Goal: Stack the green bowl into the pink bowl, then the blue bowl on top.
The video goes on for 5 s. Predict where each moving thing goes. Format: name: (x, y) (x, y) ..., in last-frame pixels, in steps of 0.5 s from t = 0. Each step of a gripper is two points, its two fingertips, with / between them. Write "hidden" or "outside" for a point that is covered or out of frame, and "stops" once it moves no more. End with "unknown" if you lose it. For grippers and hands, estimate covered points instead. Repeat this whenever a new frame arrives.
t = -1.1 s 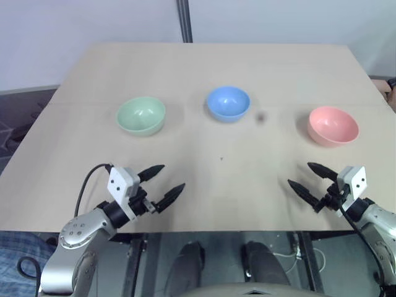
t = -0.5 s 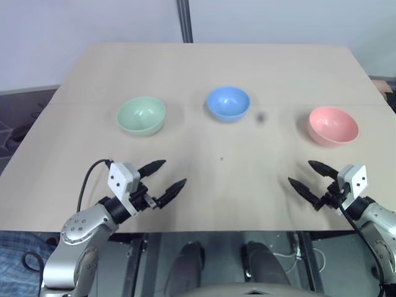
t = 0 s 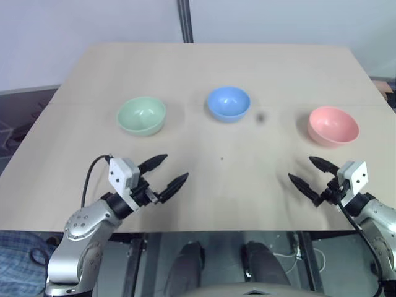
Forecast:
pink bowl: (333, 126) (333, 126) (333, 126) (329, 124) (293, 134) (238, 152) (227, 151) stops
left gripper: (168, 155)/(189, 173) (182, 138)/(201, 160) (195, 136)/(211, 164) (197, 138)/(212, 165) (197, 139)/(213, 166) (198, 138)/(214, 166) (195, 135)/(211, 162) (175, 129)/(194, 150) (144, 124)/(166, 140) (142, 126)/(157, 137) (157, 128)/(162, 132)
right gripper: (309, 157)/(288, 173) (315, 139)/(292, 154) (317, 126)/(295, 139) (309, 130)/(297, 137) (278, 146)/(273, 150) (230, 165)/(227, 176) (225, 147)/(220, 169) (254, 122)/(245, 147) (288, 107)/(275, 129) (293, 100)/(280, 121) (294, 97)/(280, 120)

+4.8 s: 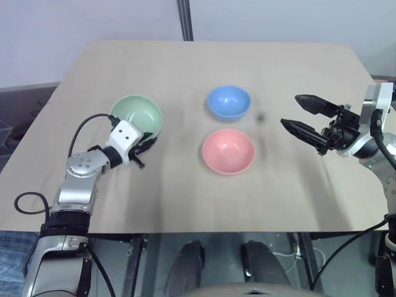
green bowl: (136, 117) (150, 104) (182, 100) (219, 140) (228, 148) (228, 148) (228, 148) (227, 149) (223, 150) stops
blue bowl: (228, 104) (228, 104) (228, 104) (228, 104) (228, 104) (228, 104) (227, 103) (224, 101) (227, 98) (217, 99) (216, 137)
left gripper: (153, 133)/(157, 137) (164, 120)/(169, 123) (192, 116)/(195, 121) (216, 147)/(212, 164) (194, 100)/(201, 119) (151, 108)/(161, 121) (130, 114)/(141, 125) (116, 113)/(129, 124) (112, 108)/(125, 120) (117, 103)/(129, 115) (129, 99)/(140, 112)
right gripper: (295, 97)/(280, 119) (293, 98)/(278, 120) (290, 98)/(276, 122) (291, 101)/(276, 124) (287, 104)/(273, 127) (267, 95)/(253, 117) (228, 91)/(219, 114) (218, 106)/(212, 120) (218, 112)/(216, 118) (212, 117)/(208, 125) (201, 140)/(202, 158)

